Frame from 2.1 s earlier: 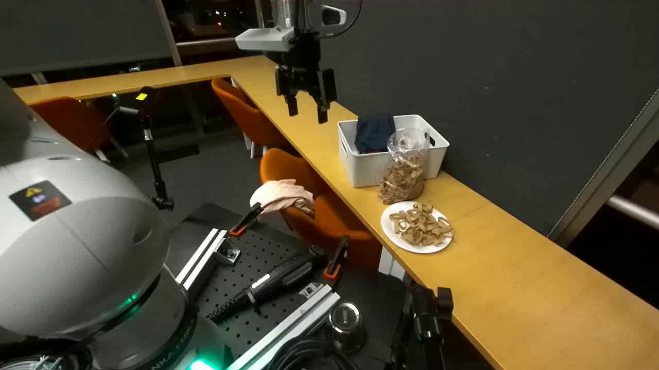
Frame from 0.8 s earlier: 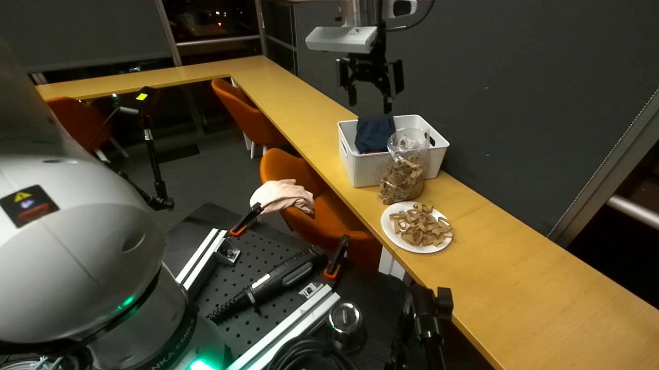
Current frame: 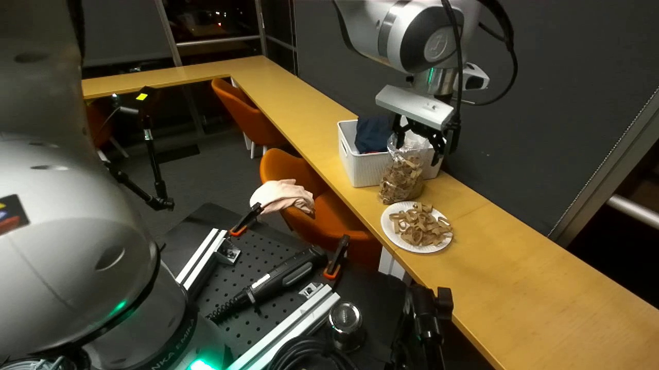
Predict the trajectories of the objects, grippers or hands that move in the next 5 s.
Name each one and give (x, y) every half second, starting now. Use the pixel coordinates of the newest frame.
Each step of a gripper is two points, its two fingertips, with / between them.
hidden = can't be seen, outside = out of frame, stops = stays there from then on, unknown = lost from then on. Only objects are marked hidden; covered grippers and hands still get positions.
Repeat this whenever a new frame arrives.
clump of tan rubber bands: (423, 228) (423, 228) (423, 228) (423, 228) (423, 228) (423, 228) (424, 229) (427, 212) (435, 163) (427, 135) (407, 129)
gripper: (433, 163)/(401, 148) (441, 196)/(410, 182) (445, 218)/(415, 206) (447, 226)/(418, 216) (443, 234)/(415, 225) (440, 236)/(415, 228) (434, 232)/(425, 229) (433, 214)/(431, 214) (444, 157)/(442, 157) (435, 113)/(433, 113) (406, 119)/(404, 118)

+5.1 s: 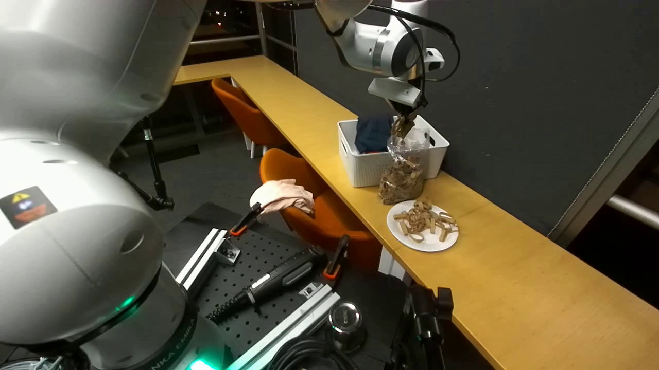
clump of tan rubber bands: (402, 127) (410, 141) (409, 141) (408, 138) (409, 144) (408, 159) (407, 165) (407, 165) hidden hidden hidden
gripper: (406, 122)/(405, 122) (418, 141)/(416, 140) (412, 133)/(411, 133) (413, 131)/(411, 130) (416, 135)/(414, 134) (425, 136)/(412, 132) (439, 129)/(413, 122) (445, 144)/(418, 134) (437, 193)/(411, 178) (443, 216)/(418, 200) (443, 219)/(419, 205)

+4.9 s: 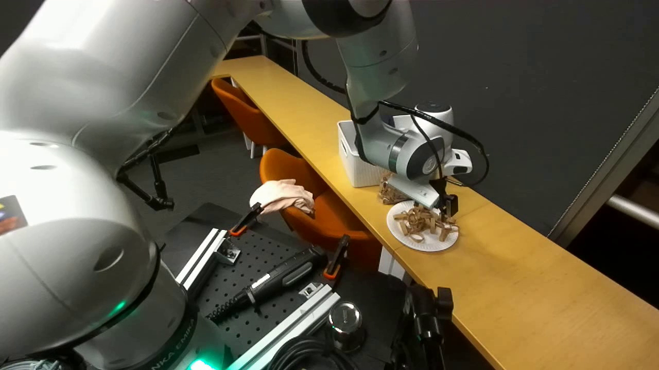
clump of tan rubber bands: (417, 221) (417, 221) (417, 221) (417, 221) (417, 221) (419, 223) (420, 224) (422, 206) (424, 179) (421, 155) (418, 133)
gripper: (443, 219)/(419, 205) (435, 221)/(412, 207) (434, 225)/(412, 211) (435, 227)/(414, 213) (433, 227)/(412, 213) (428, 225)/(414, 216) (420, 223)/(418, 221) (424, 210)/(423, 209) (432, 175)/(431, 174) (429, 143)/(428, 142) (419, 131)/(418, 130)

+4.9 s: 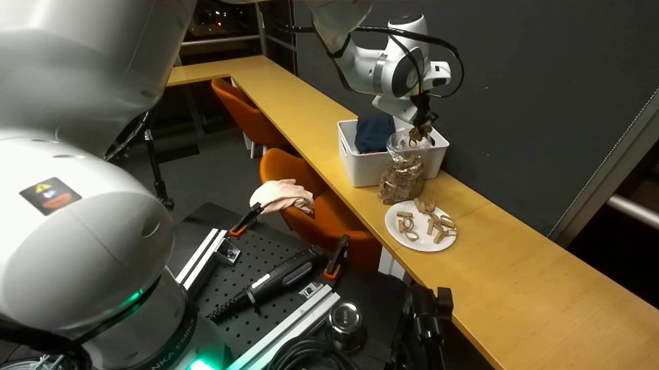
clump of tan rubber bands: (419, 134) (412, 132) (408, 151) (407, 160) (407, 160) (407, 160) hidden (403, 157) (403, 158) (399, 157) hidden
clump of tan rubber bands: (440, 228) (440, 228) (440, 228) (440, 228) (440, 228) (440, 228) (440, 228) (440, 228) (442, 227) (438, 223) (436, 210)
gripper: (421, 132)/(419, 132) (413, 131)/(412, 130) (420, 139)/(409, 134) (435, 138)/(413, 128) (455, 177)/(432, 166) (463, 219)/(440, 205) (448, 231)/(428, 217) (451, 235)/(430, 221) (448, 230)/(436, 222) (439, 222)/(437, 221) (429, 215)/(427, 214)

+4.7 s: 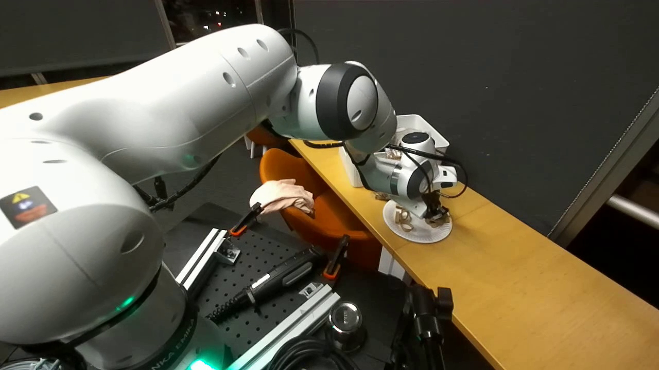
clump of tan rubber bands: (436, 221) (437, 200) (436, 174) (429, 146) (421, 149) (413, 151) (407, 156) (406, 158) (406, 158) hidden hidden
gripper: (434, 220)/(432, 219) (431, 205)/(429, 204) (436, 176)/(434, 175) (428, 139)/(426, 139) (411, 132)/(409, 131) (411, 138)/(404, 136) (421, 135)/(403, 129) (434, 135)/(410, 128) (464, 167)/(437, 157) (466, 204)/(437, 192) (452, 210)/(426, 199)

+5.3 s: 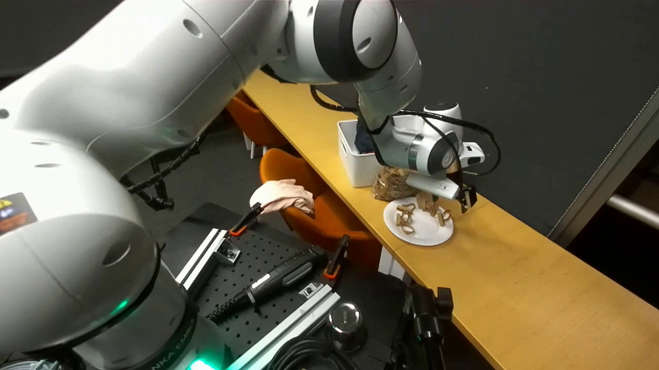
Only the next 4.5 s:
clump of tan rubber bands: (427, 205) (427, 205) (427, 205) (427, 205) (428, 206) (428, 207) (428, 205) (428, 184) (427, 160) (426, 138)
gripper: (463, 211)/(437, 201) (461, 212)/(435, 204) (452, 203)/(427, 196) (442, 207)/(418, 199) (438, 208)/(422, 203) (431, 208)/(429, 207) (430, 203)/(429, 202) (437, 193)/(436, 193) (440, 170)/(439, 169) (429, 136)/(428, 136)

